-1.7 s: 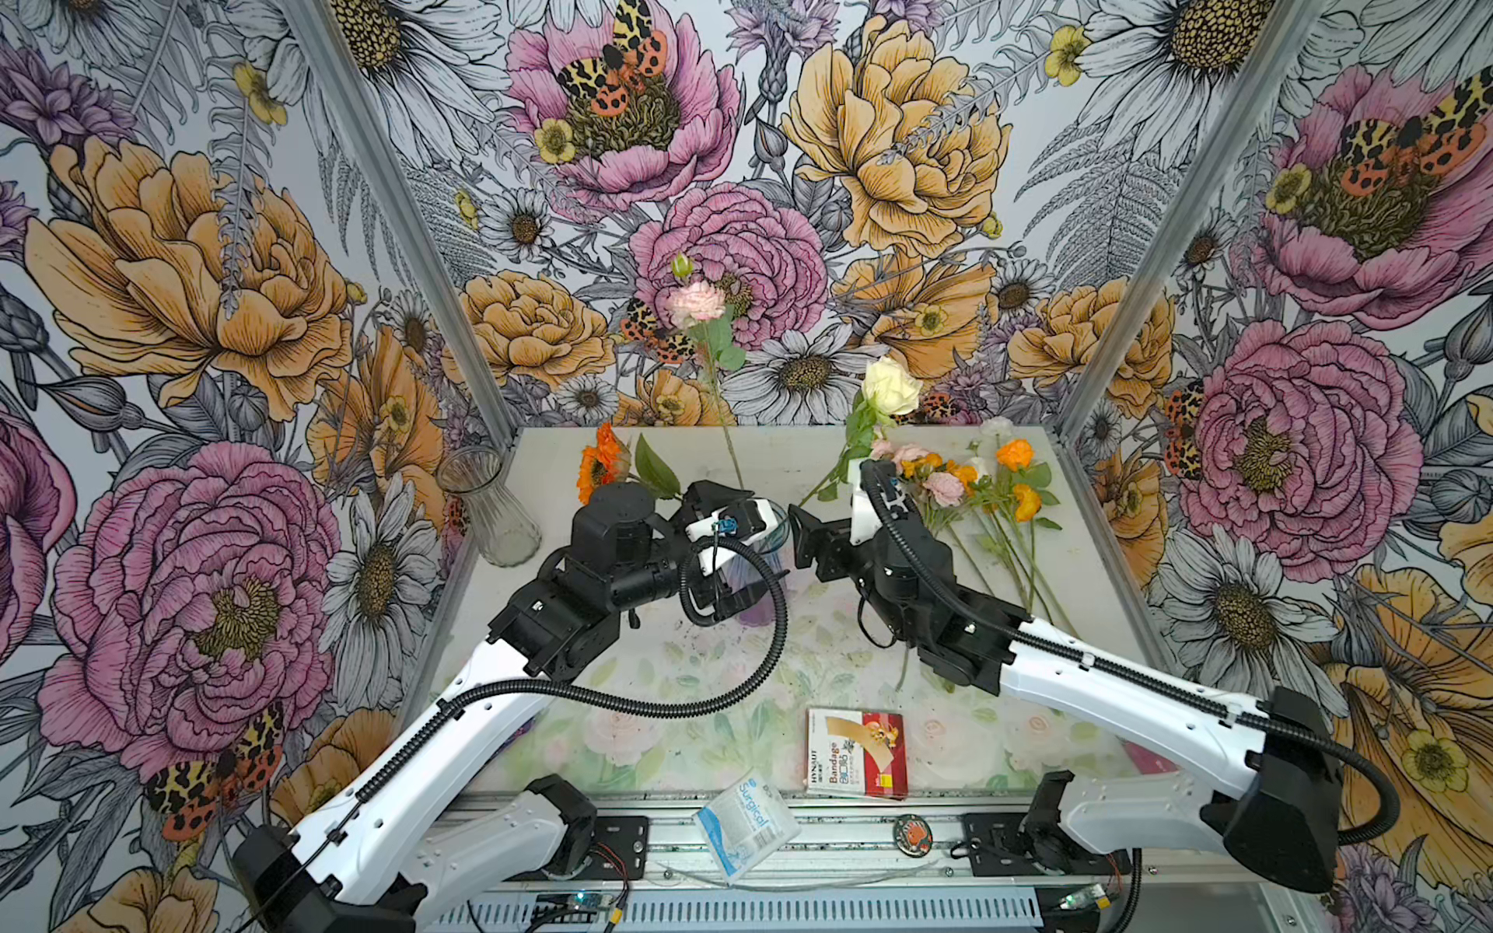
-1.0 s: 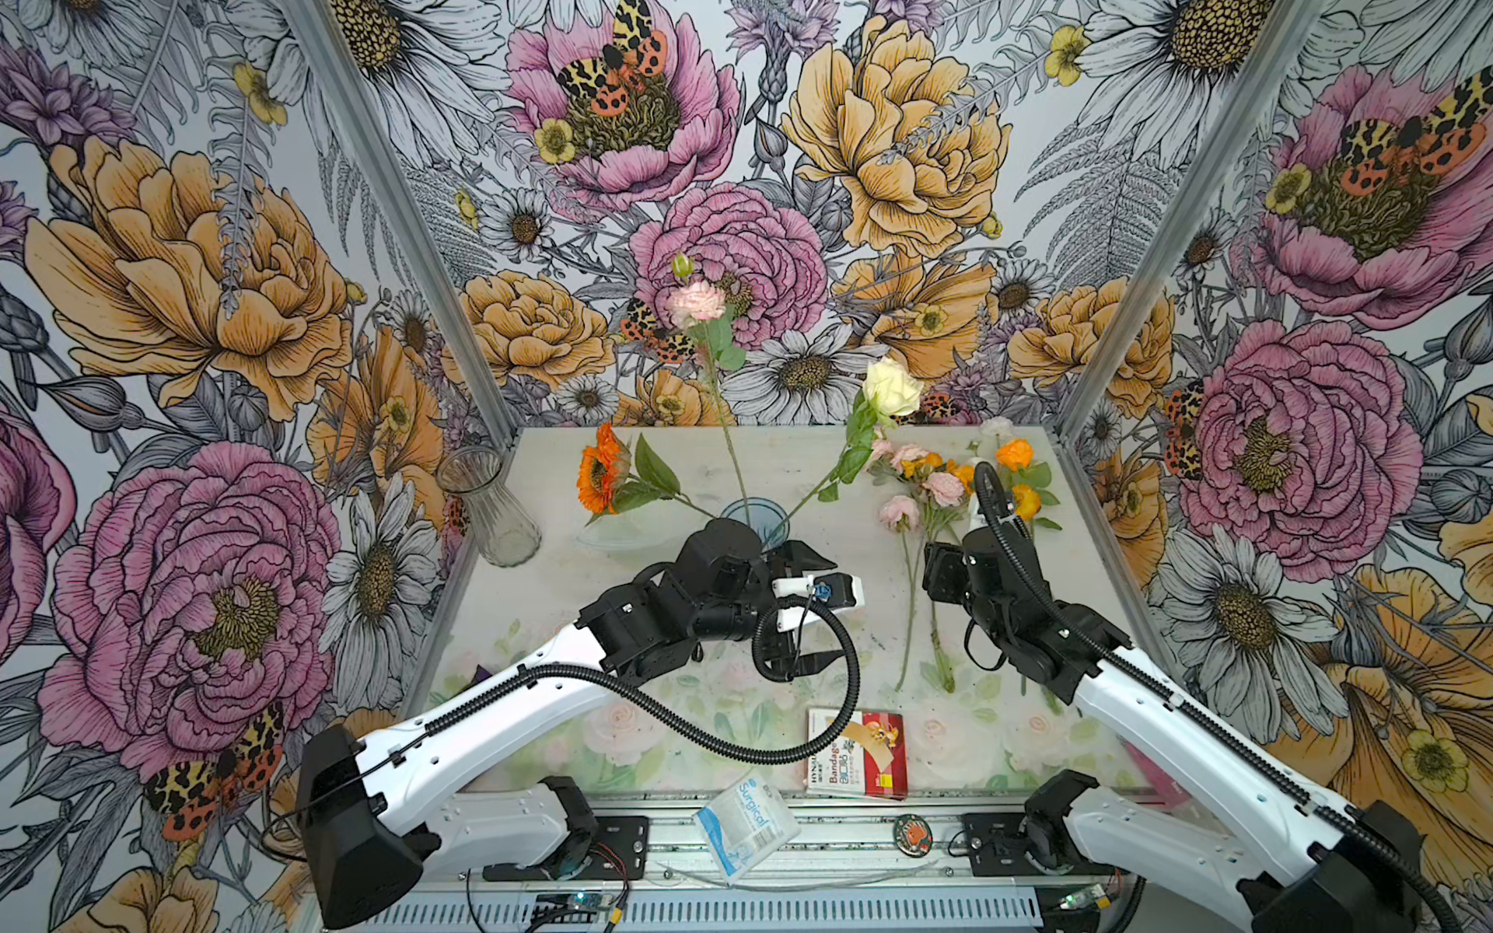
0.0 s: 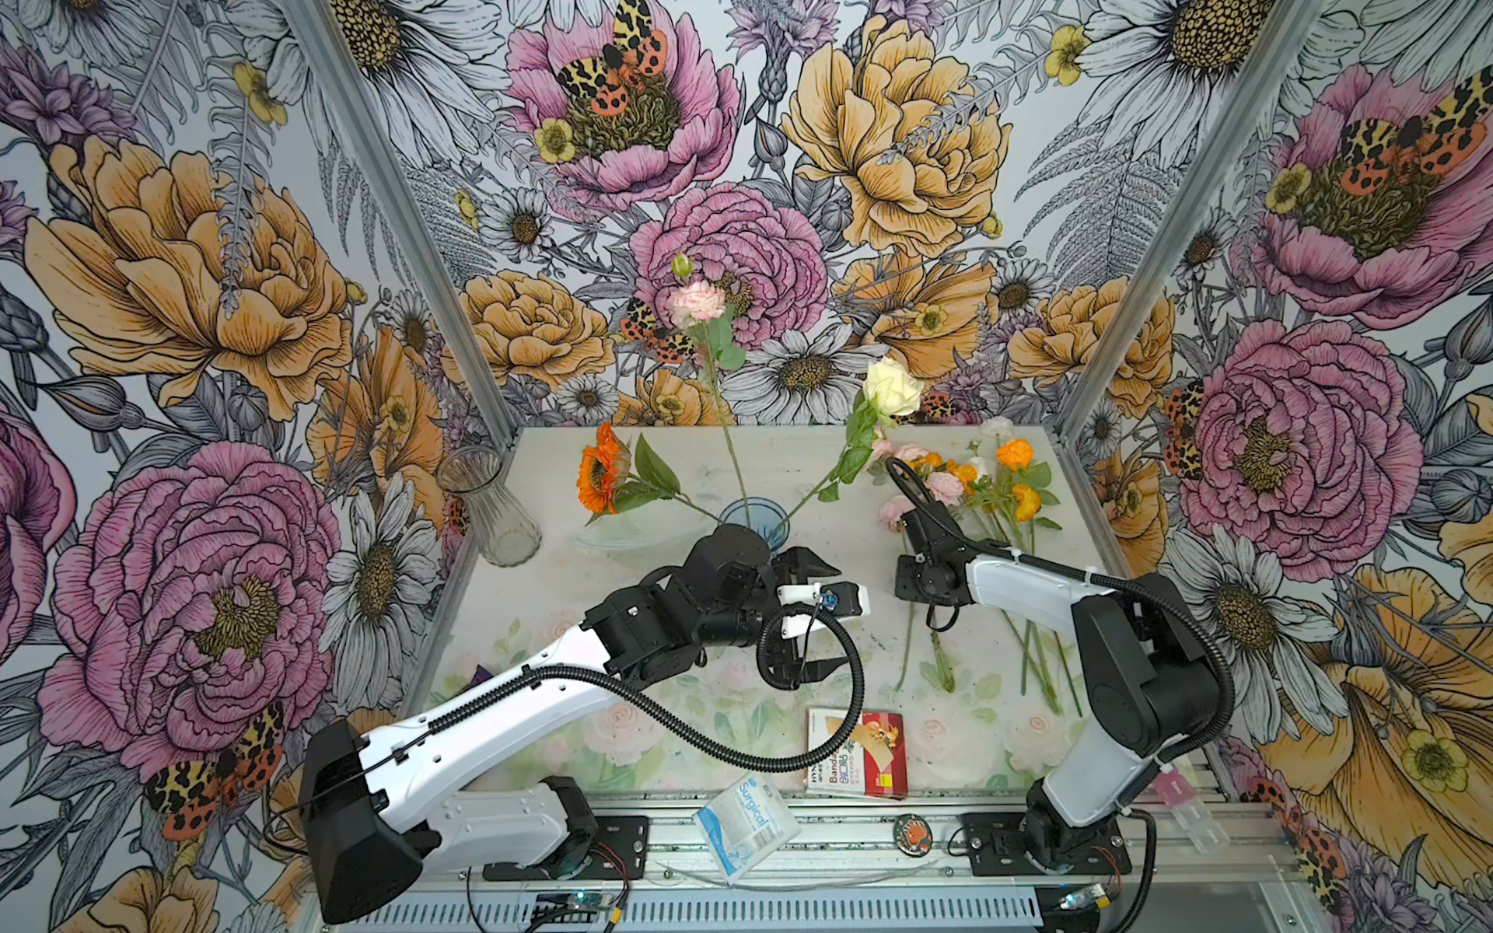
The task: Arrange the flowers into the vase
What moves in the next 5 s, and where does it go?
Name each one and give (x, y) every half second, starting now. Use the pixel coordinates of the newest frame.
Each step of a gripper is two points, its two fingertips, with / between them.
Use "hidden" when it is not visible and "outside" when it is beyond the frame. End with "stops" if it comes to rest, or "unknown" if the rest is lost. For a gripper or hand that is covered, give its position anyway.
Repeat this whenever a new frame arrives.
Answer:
pink peony stem: (917, 541) (917, 541) (913, 539) (942, 516) (996, 437) (1034, 326) (864, 316) (779, 341) (749, 390) (746, 429) (756, 464)
robot's left gripper: (838, 576)/(848, 657) (838, 576)/(848, 657) (836, 575)/(847, 655) (835, 573)/(847, 653) (803, 541)/(823, 619) (748, 500)/(779, 574) (745, 498)/(776, 572) (728, 489)/(763, 563) stops
robot's right gripper: (906, 583)/(928, 586) (906, 586)/(919, 588) (909, 587)/(912, 588) (922, 555)/(925, 555) (1005, 502)/(1009, 503) (970, 420)/(974, 420) (832, 418)/(836, 416) (765, 425)/(769, 423) (743, 452)/(747, 450) (742, 482)/(745, 480) (748, 506)/(756, 500)

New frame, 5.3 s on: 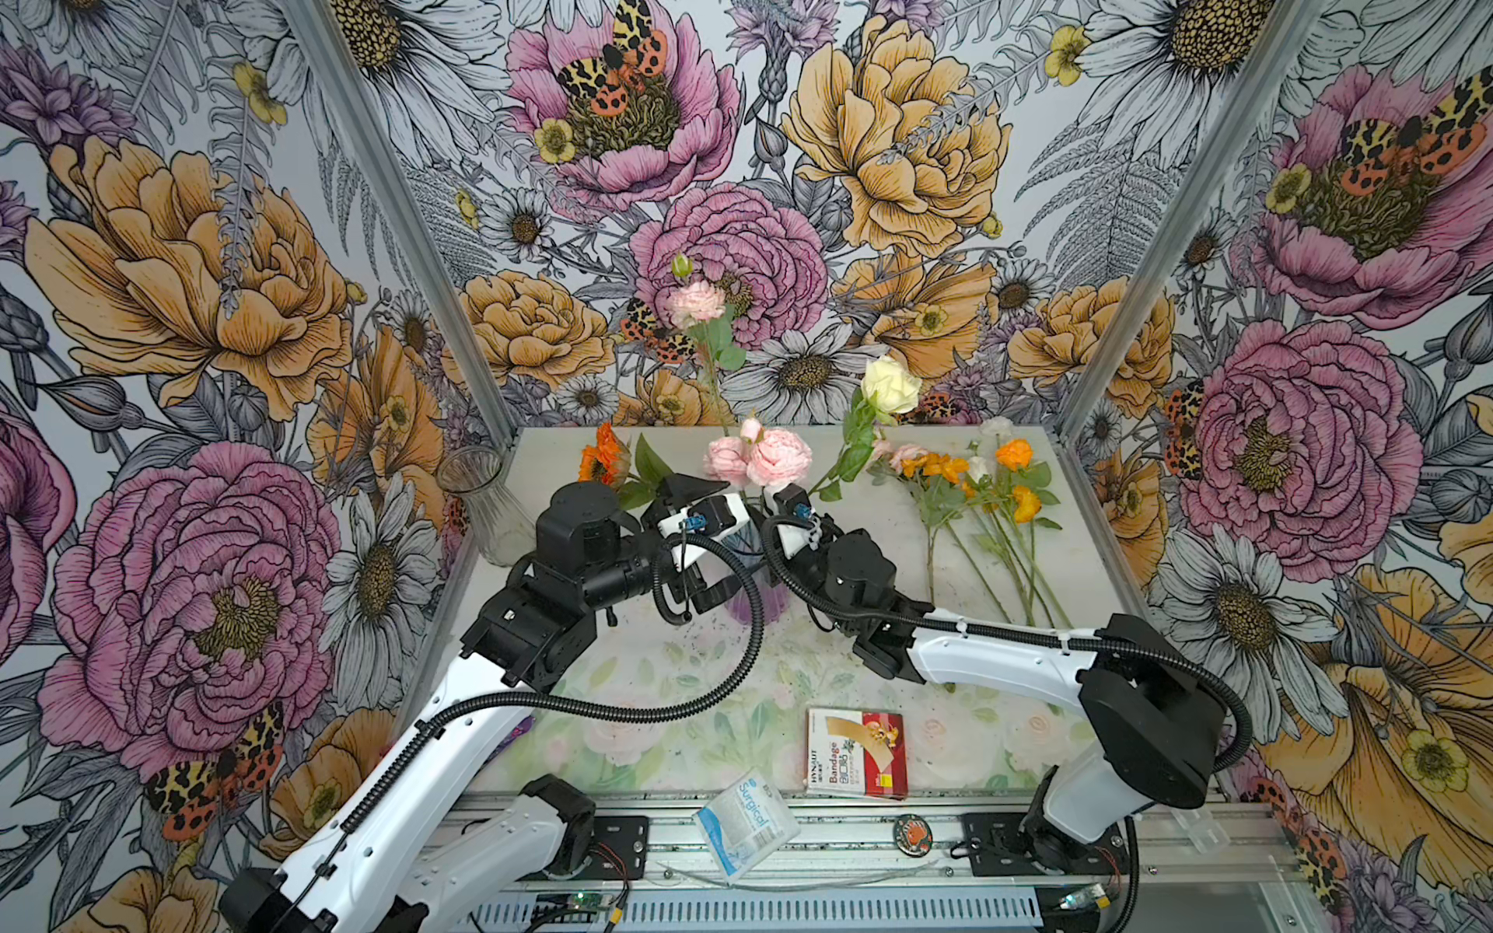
pink peony stem: (758, 483) (705, 480) stops
yellow-orange poppy stem: (936, 536) (936, 536) (936, 536) (936, 536) (936, 536) (936, 536) (982, 456) (1033, 339) (989, 292) (820, 343) (753, 379)
robot's left gripper: (728, 487)/(763, 560) (729, 488)/(763, 561) (786, 526)/(808, 609) (854, 597)/(863, 675) (850, 593)/(860, 671) (849, 594)/(859, 672) (846, 589)/(857, 667) (831, 574)/(848, 653) (721, 571)/(780, 626) (678, 596)/(741, 636) (674, 599)/(737, 639)
robot's right gripper: (748, 508)/(761, 500) (761, 518)/(794, 498) (923, 520)/(955, 523) (931, 556)/(949, 558) (923, 550)/(938, 553) (923, 559)/(925, 559) (955, 483)/(958, 483) (965, 413)/(968, 413) (916, 377)/(919, 375) (765, 429)/(768, 427) (727, 451)/(730, 448)

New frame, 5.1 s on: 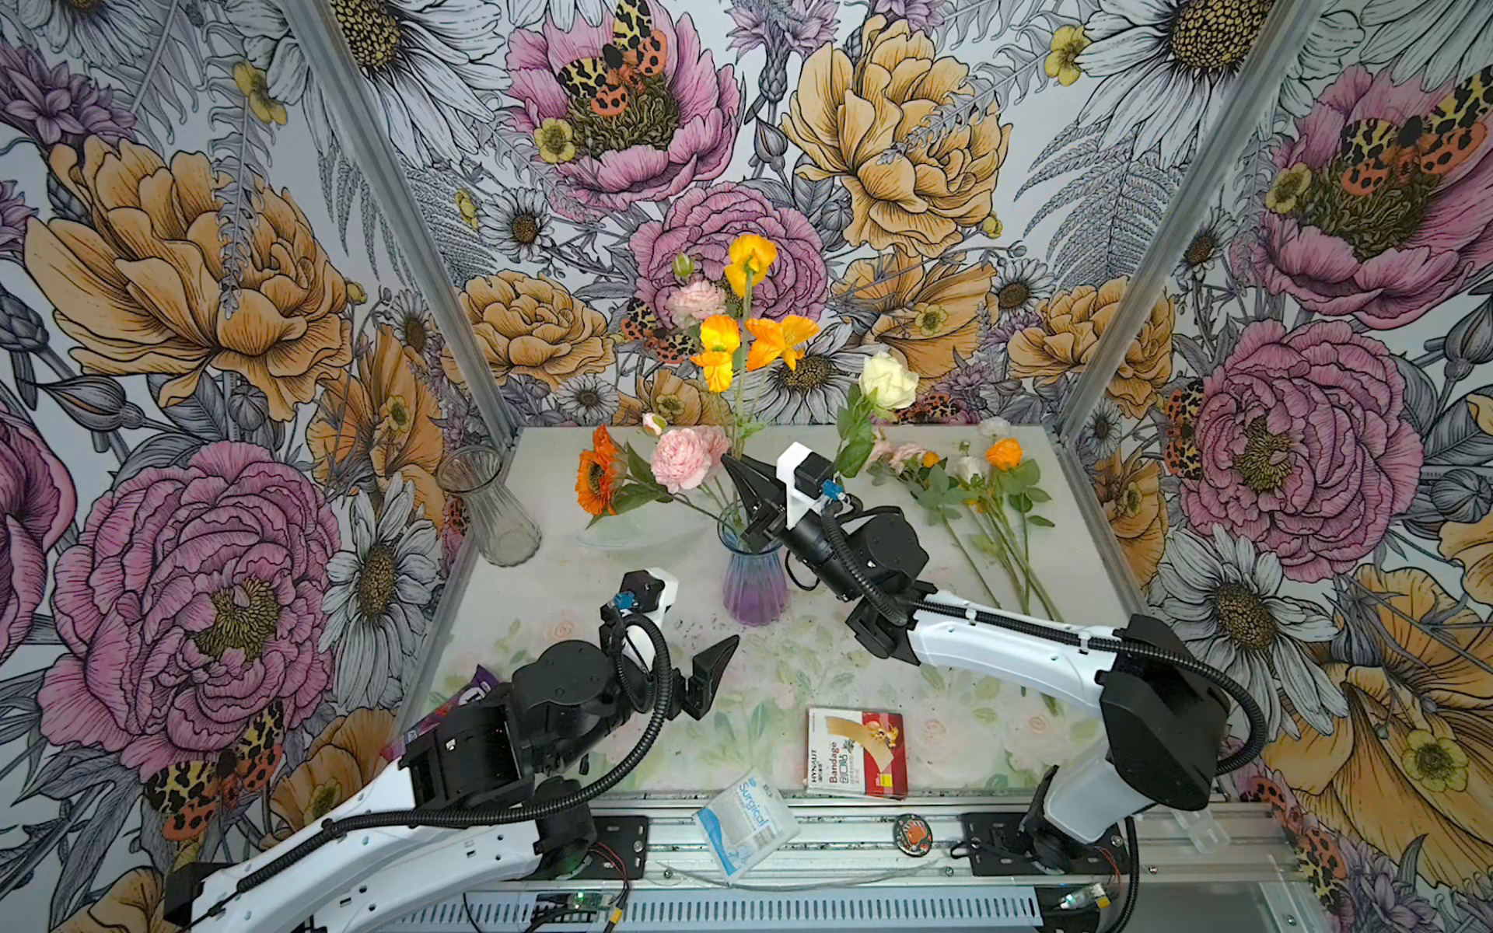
yellow-orange poppy stem: (746, 385) (733, 410) (736, 434) (728, 442) (719, 441) (719, 441) (719, 441) (719, 441) (722, 441) (728, 443) (742, 436)
orange gerbera stem: (635, 485) (635, 485) (635, 485) (635, 485) (635, 485) (635, 485) (635, 485) (635, 480) (636, 481) (647, 482) (665, 485)
cream rose stem: (854, 434) (855, 436) (859, 440) (861, 443) (859, 440) (858, 439) (858, 439) (859, 439) (864, 441) (873, 441) (893, 446)
robot's left gripper: (675, 600)/(737, 640) (679, 603)/(741, 643) (680, 602)/(742, 641) (685, 604)/(746, 643) (686, 608)/(747, 645) (704, 598)/(763, 631) (722, 560)/(775, 592) (739, 529)/(786, 561) (751, 519)/(792, 548) (763, 525)/(796, 551) (771, 521)/(804, 547)
robot's right gripper: (726, 454)/(729, 452) (723, 475)/(726, 473) (734, 482)/(743, 477) (740, 491)/(769, 473) (763, 502)/(811, 474) (830, 562)/(887, 533) (810, 630)/(858, 595) (785, 648)/(823, 603) (776, 656)/(813, 609) (779, 646)/(815, 600) (808, 605)/(850, 567)

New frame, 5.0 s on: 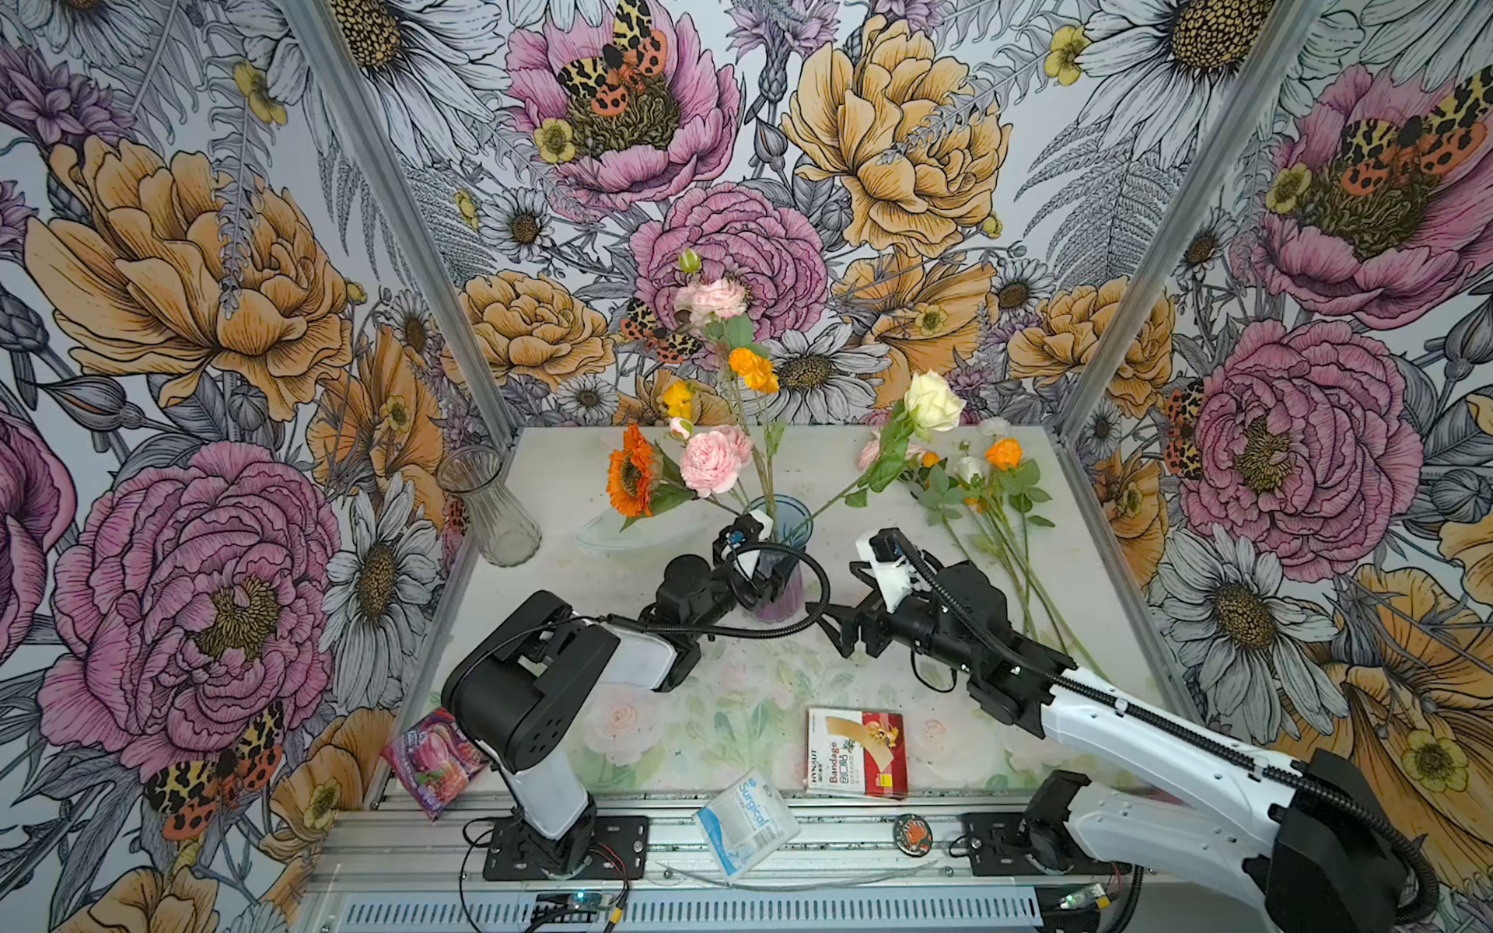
pink peony stem: (728, 478) (739, 408) (705, 371) (637, 355) (633, 355) (629, 356) (628, 359) (631, 367) stops
yellow-orange poppy stem: (742, 436) (763, 355) (721, 331) (637, 313) (627, 314) (616, 316) (607, 320) (600, 334) stops
blue-purple glass vase: (777, 557) (791, 483) (742, 450) (683, 432) stops
orange gerbera stem: (665, 485) (686, 420) (662, 380) (588, 348) (584, 351) (580, 355) (581, 360) (594, 377) stops
cream rose stem: (893, 446) (905, 371) (837, 338) (739, 294) (736, 294) stops
pale pink flower stem with green bud: (728, 357) (756, 275) (693, 271) (590, 264) (580, 269) (569, 275) (559, 281) stops
robot's left gripper: (771, 521)/(804, 547) (783, 443)/(816, 466) (735, 409)/(767, 424) (674, 391)/(708, 401) (664, 389)/(699, 396) (660, 390)/(694, 395) (650, 378)/(701, 386) (652, 403)/(702, 411) (656, 414)/(705, 424) (649, 448)/(699, 457) (581, 455)/(649, 454)
robot's right gripper: (808, 605)/(850, 567) (835, 548)/(882, 523) (827, 542)/(871, 520) (811, 532)/(852, 512) (809, 531)/(849, 512) (807, 533)/(847, 515) (807, 534)/(846, 516) (806, 533)/(845, 515) (819, 532)/(859, 514) (829, 536)/(871, 520) (799, 591)/(844, 562)

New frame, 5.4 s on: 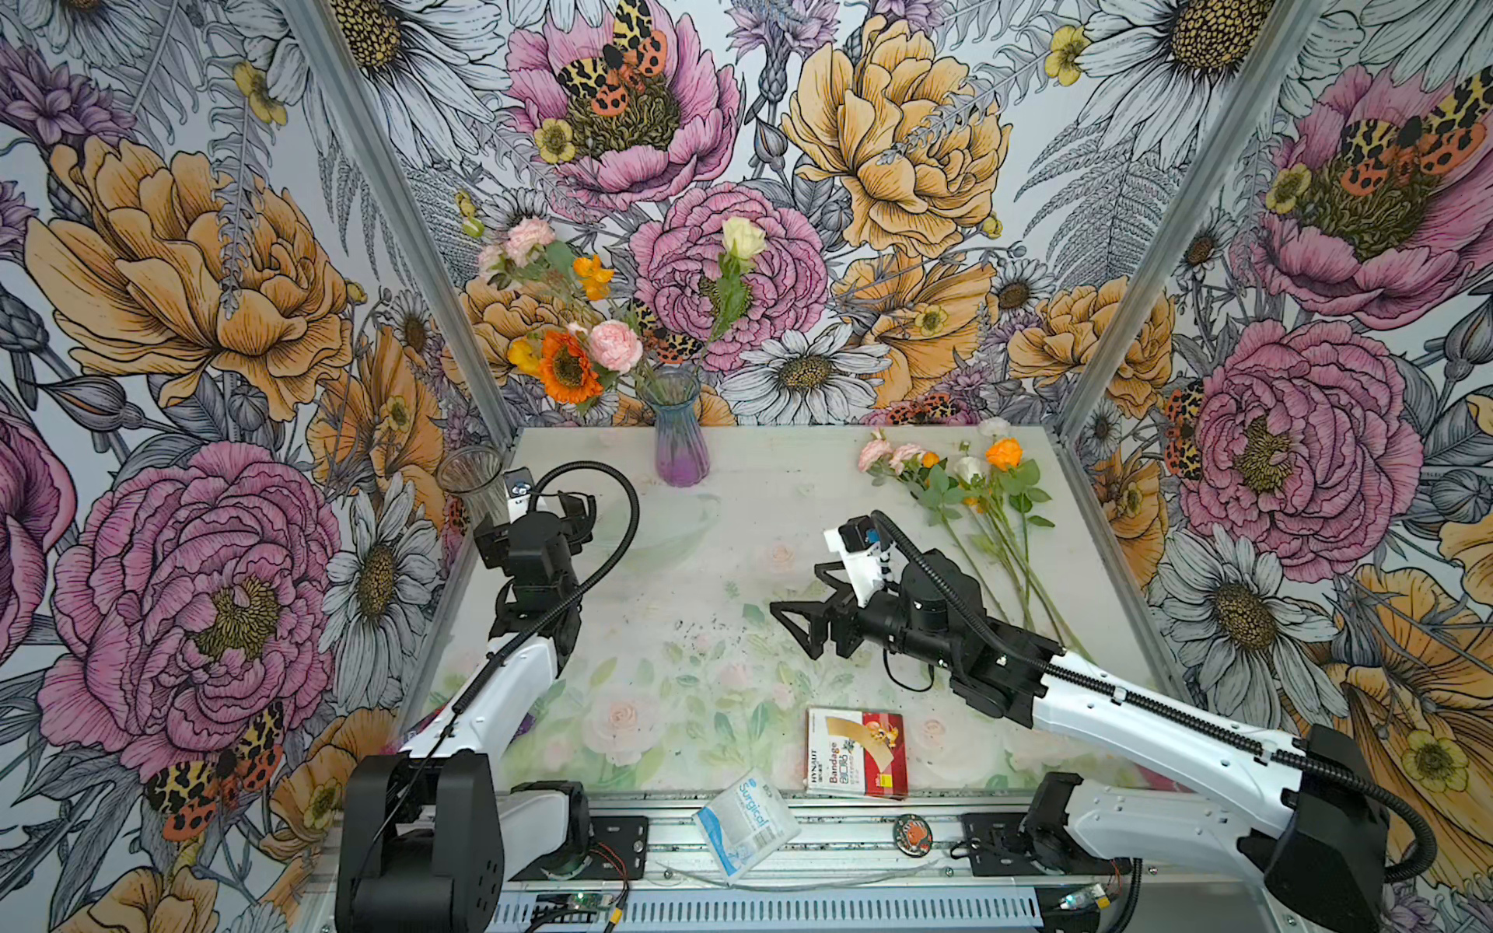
clear ribbed glass vase: (490, 506) (490, 506) (490, 506) (490, 506) (490, 506) (490, 503) (491, 506) (561, 493) (709, 522) (794, 554) (814, 553)
robot's left gripper: (492, 516)/(558, 497) (463, 532)/(525, 508) (465, 521)/(526, 501) (458, 500)/(519, 483) (458, 495)/(518, 481) (457, 476)/(511, 465) (465, 474)/(507, 466) (509, 486)/(551, 478) (717, 481)/(757, 494) (795, 531)/(831, 550) (823, 519)/(856, 540)
robot's right gripper: (772, 606)/(814, 571) (757, 606)/(799, 570) (745, 602)/(787, 565) (742, 603)/(783, 569) (739, 589)/(779, 560) (736, 585)/(775, 559) (732, 581)/(770, 557) (777, 555)/(818, 536) (928, 572)/(984, 579) (929, 589)/(982, 596) (911, 614)/(957, 613)

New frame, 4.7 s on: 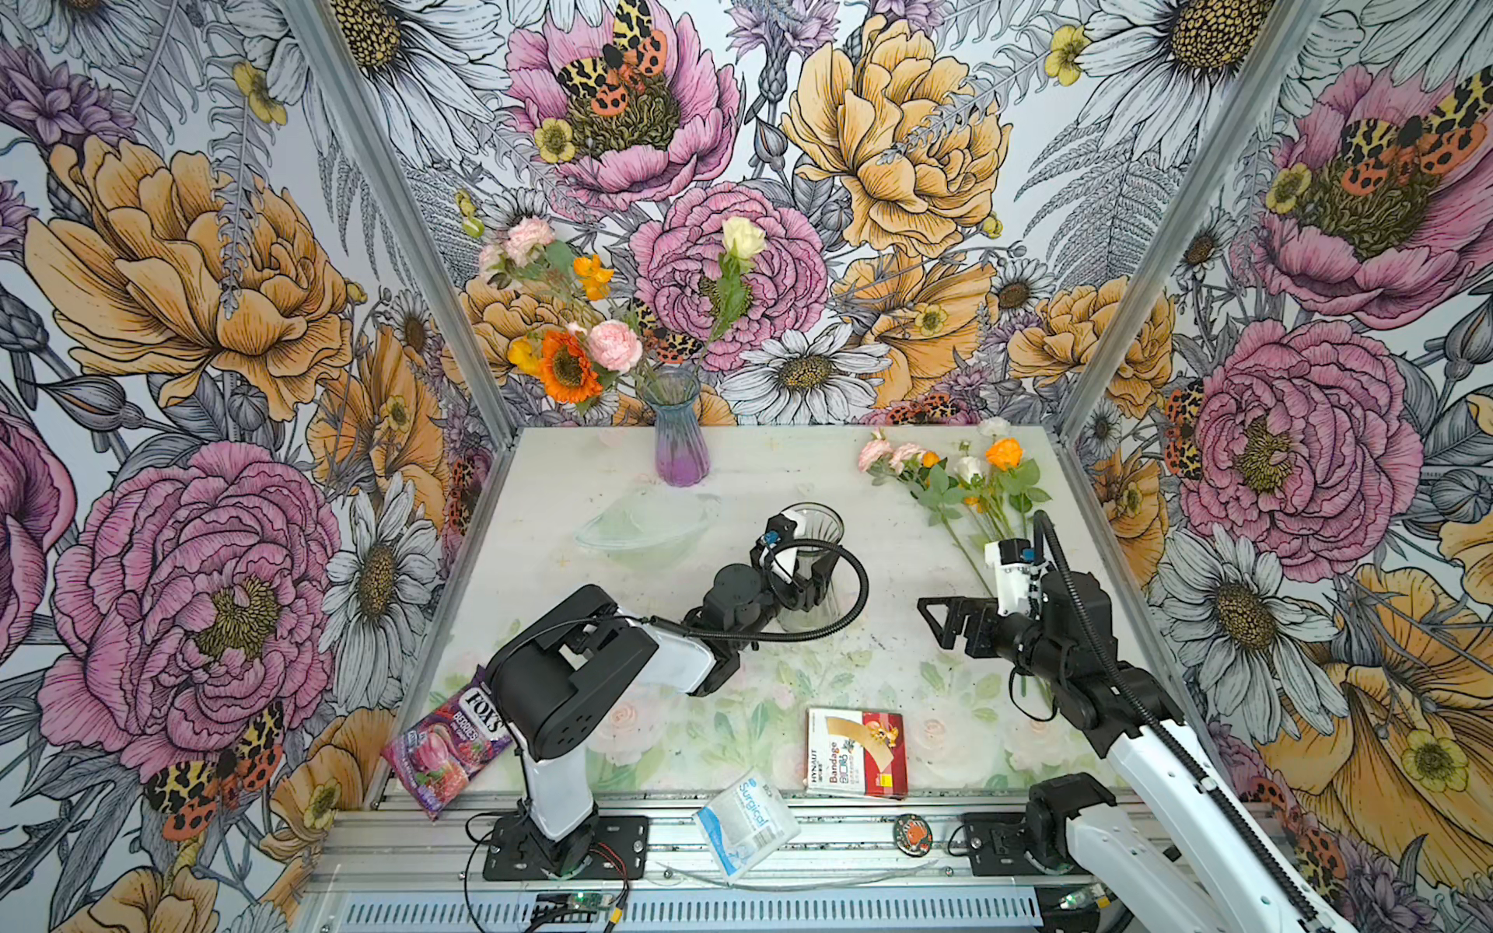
long leafy pink rose stem: (945, 508) (945, 508) (945, 508) (945, 508) (945, 508) (945, 508) (945, 510) (946, 514) (952, 442) (965, 252) (973, 182)
robot's left gripper: (806, 527)/(840, 547) (832, 524)/(862, 548) (824, 532)/(852, 561) (813, 524)/(855, 568) (793, 543)/(834, 588) (785, 550)/(839, 592) (814, 512)/(868, 568) (817, 456)/(859, 511) (804, 489)/(841, 538) (758, 452)/(790, 500) (763, 474)/(783, 532)
robot's right gripper: (918, 604)/(966, 605) (911, 614)/(957, 613) (910, 613)/(956, 612) (908, 614)/(954, 612) (931, 573)/(979, 584) (955, 571)/(993, 576) (960, 565)/(990, 569) (967, 574)/(971, 574) (951, 546)/(953, 546) (927, 406)/(929, 406) (881, 361)/(884, 360)

